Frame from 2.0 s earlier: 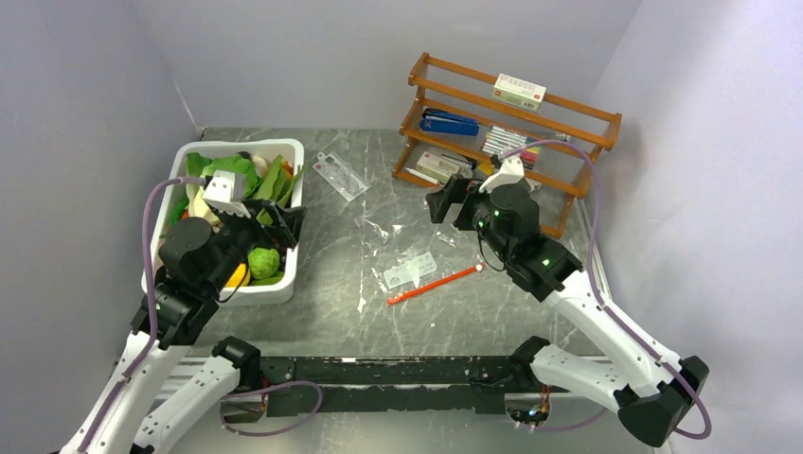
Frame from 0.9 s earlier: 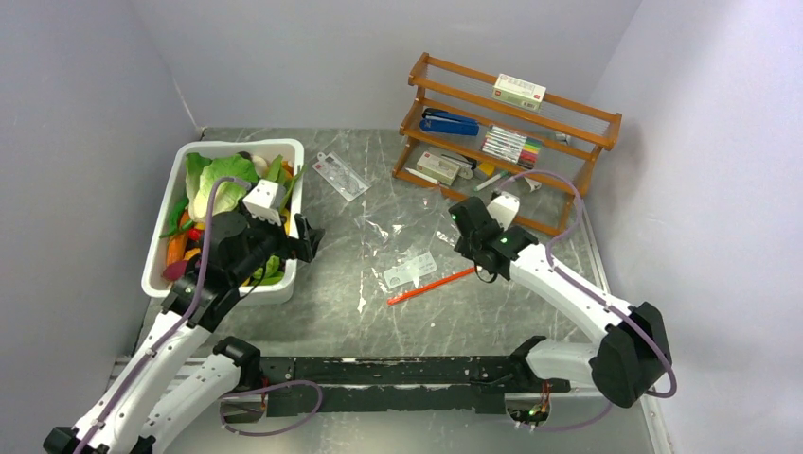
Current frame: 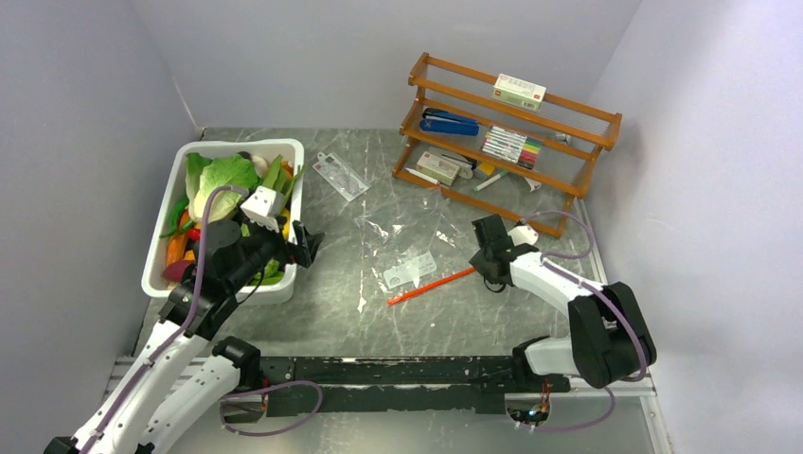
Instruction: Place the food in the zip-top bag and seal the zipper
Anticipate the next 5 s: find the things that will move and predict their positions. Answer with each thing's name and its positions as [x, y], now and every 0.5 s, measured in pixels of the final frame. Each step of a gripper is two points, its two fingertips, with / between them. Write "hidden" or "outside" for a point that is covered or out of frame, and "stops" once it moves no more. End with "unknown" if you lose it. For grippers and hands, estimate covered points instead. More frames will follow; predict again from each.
clear zip-top bag with red zipper: [415, 242] [406, 239] [389, 238] [379, 235] [374, 237] [369, 243] [369, 243] [369, 243] [369, 248] [368, 270] [369, 277]
robot's left gripper: [286, 217]/[322, 231] [295, 217]/[329, 235] [318, 216]/[344, 240] [359, 232]/[381, 259] [374, 233]/[391, 257] [374, 231]/[392, 257] [353, 226]/[374, 248] [309, 210]/[339, 229] [308, 218]/[338, 238] [339, 231]/[359, 255] [370, 254]/[390, 280]
robot's right gripper: [478, 263]/[485, 270] [472, 257]/[473, 258] [450, 242]/[451, 242] [432, 225]/[433, 226] [428, 223]/[428, 224] [428, 224]/[429, 224] [418, 246]/[432, 249] [418, 261]/[438, 262] [427, 256]/[431, 256] [430, 258]/[433, 258] [427, 248]/[428, 248]

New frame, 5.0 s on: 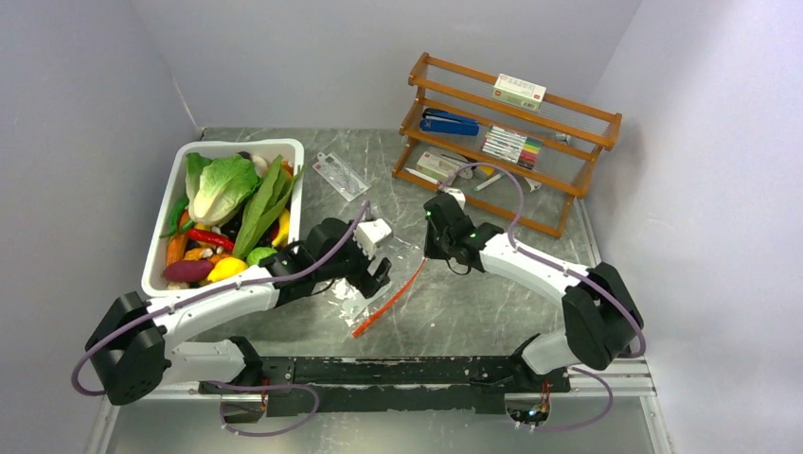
robot's left gripper: [369, 253]/[389, 279] [379, 272]/[396, 297] [373, 278]/[389, 302] [372, 275]/[387, 299] [379, 268]/[395, 291] [380, 270]/[394, 292] [382, 272]/[396, 291] [394, 281]/[396, 284] [395, 268]/[397, 270] stops
robot's right gripper: [427, 248]/[428, 248] [420, 247]/[421, 247] [419, 246]/[420, 247] [418, 246]/[419, 246] [418, 247]/[419, 247] [417, 247]/[418, 247] [416, 248]/[417, 248] [417, 248]/[418, 248] [419, 254]/[434, 260] [398, 274]/[409, 280] [390, 274]/[399, 279]

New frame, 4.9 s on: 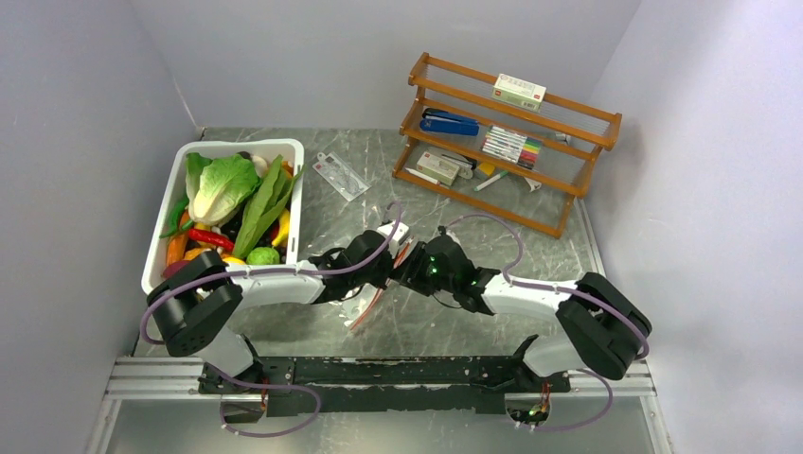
clear zip-top bag with red zipper: [355, 273] [357, 274] [358, 276] [371, 260] [383, 242] [390, 235] [393, 232] [393, 224] [392, 214] [390, 203] [394, 209]
robot's left gripper: [392, 268]/[394, 270] [390, 272]/[392, 273] [394, 270]/[396, 271] [395, 261]/[397, 262] [395, 224]/[411, 236] [389, 238]/[400, 245] [390, 233]/[406, 243] [391, 239]/[394, 240] [363, 210]/[365, 210] [353, 208]/[356, 208] [371, 217]/[385, 220]
robot's right gripper: [390, 274]/[400, 280] [389, 278]/[396, 282] [392, 281]/[398, 284] [400, 263]/[402, 264] [399, 219]/[401, 219] [402, 228]/[404, 228] [405, 233]/[407, 233] [406, 233]/[408, 233] [432, 230]/[433, 230] [425, 214]/[426, 214] [418, 222]/[420, 222]

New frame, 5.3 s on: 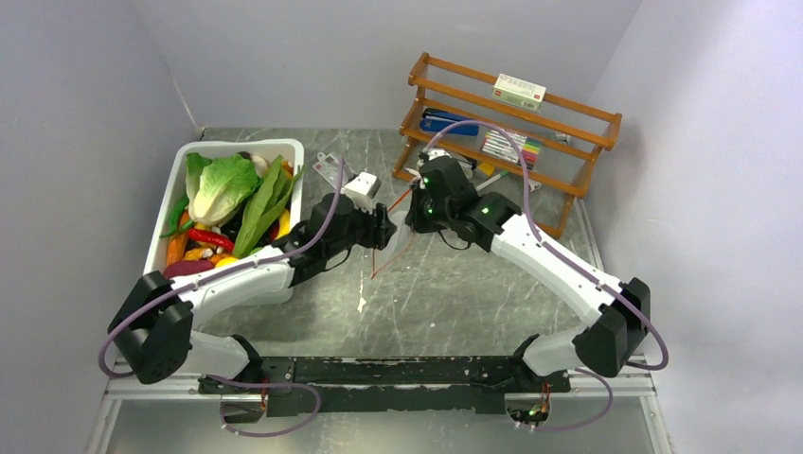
clear zip-top bag with red zipper: [397, 225] [399, 219] [402, 213] [405, 219] [407, 228] [404, 211] [405, 197] [406, 200] [405, 218] [420, 209] [421, 219]
robot's left gripper: [378, 219]/[395, 226] [381, 209]/[383, 210] [360, 194]/[362, 194] [383, 221]/[395, 224] [394, 217]/[397, 218] [394, 214]/[396, 215] [373, 189]/[375, 189] [377, 223]/[380, 223] [367, 226]/[383, 227] [332, 210]/[365, 213] [267, 200]/[304, 188]
robot's right gripper: [407, 220]/[409, 220] [421, 224]/[422, 224] [434, 202]/[436, 202] [416, 210]/[418, 210] [417, 216]/[422, 215] [416, 222]/[426, 221] [446, 168]/[448, 168] [432, 193]/[434, 192] [420, 215]/[421, 214] [427, 206]/[429, 206] [452, 197]/[454, 196]

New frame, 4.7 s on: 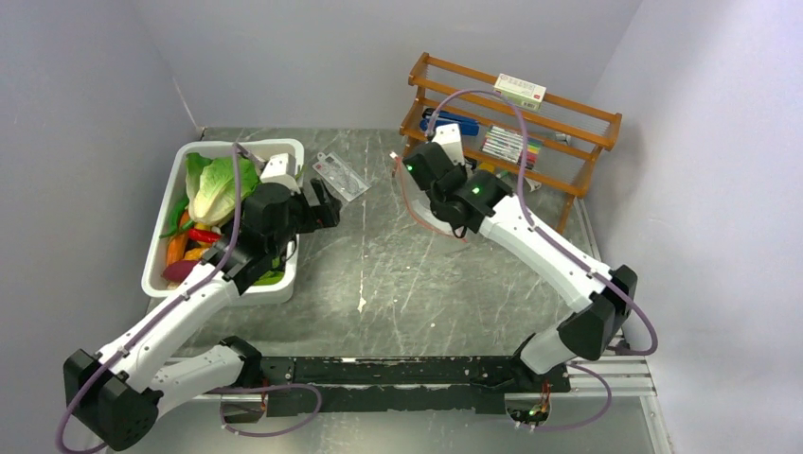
clear zip-top bag with red zipper: [432, 201] [412, 235] [404, 237] [401, 236] [400, 235] [398, 233] [391, 231] [378, 227] [368, 226] stops
long green leafy vegetable: [265, 204] [265, 204] [265, 204] [265, 204] [265, 206] [268, 193] [276, 180] [292, 176] [307, 173] [321, 174] [334, 187]
robot's left gripper: [301, 206]/[339, 201] [239, 198]/[274, 183] [237, 205]/[271, 195] [242, 204]/[276, 202] [248, 218]/[278, 218] [258, 209]/[268, 209] [277, 187]/[286, 186] [300, 190]/[304, 194] [323, 202]/[326, 210] [334, 192]/[336, 200] [343, 205]/[346, 212]
robot's right gripper: [452, 193]/[454, 192] [415, 233]/[417, 232] [407, 240]/[409, 239] [403, 236]/[404, 236] [404, 234]/[405, 233] [403, 233]/[405, 232] [393, 232]/[394, 231] [368, 229]/[369, 229] [359, 234]/[361, 234] [356, 235]/[357, 235] [351, 231]/[352, 231]

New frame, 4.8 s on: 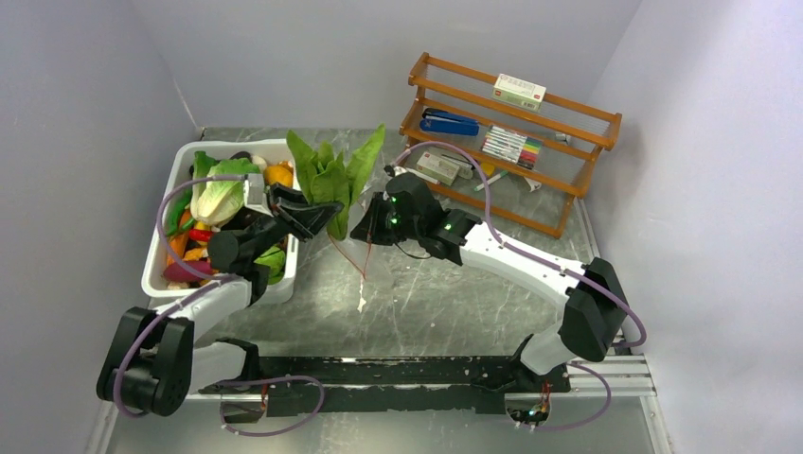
clear zip-top bag with red zipper: [365, 231] [370, 231] [375, 232] [385, 240] [396, 249] [394, 243] [390, 233] [386, 223] [382, 213] [379, 209] [379, 217]
long green leafy vegetable: [334, 177] [336, 209] [337, 240] [345, 259] [354, 281] [356, 279] [357, 272] [358, 265] [359, 258] stops
robot's left gripper: [339, 196]/[342, 203] [340, 205]/[347, 225] [334, 199]/[345, 223] [317, 176]/[336, 204] [329, 232]/[346, 263] [348, 267]/[365, 297] [353, 270]/[369, 295] [366, 262]/[368, 265] [372, 247]/[374, 249] [362, 239]/[365, 239] [354, 230]/[370, 228]
robot's right gripper: [352, 234]/[353, 234] [354, 221]/[355, 221] [358, 216]/[360, 216] [368, 214]/[369, 214] [382, 232]/[383, 232] [390, 234]/[391, 235] [393, 238]/[394, 239] [390, 232]/[391, 233] [373, 231]/[374, 231] [366, 245]/[367, 245] [367, 243]/[368, 244]

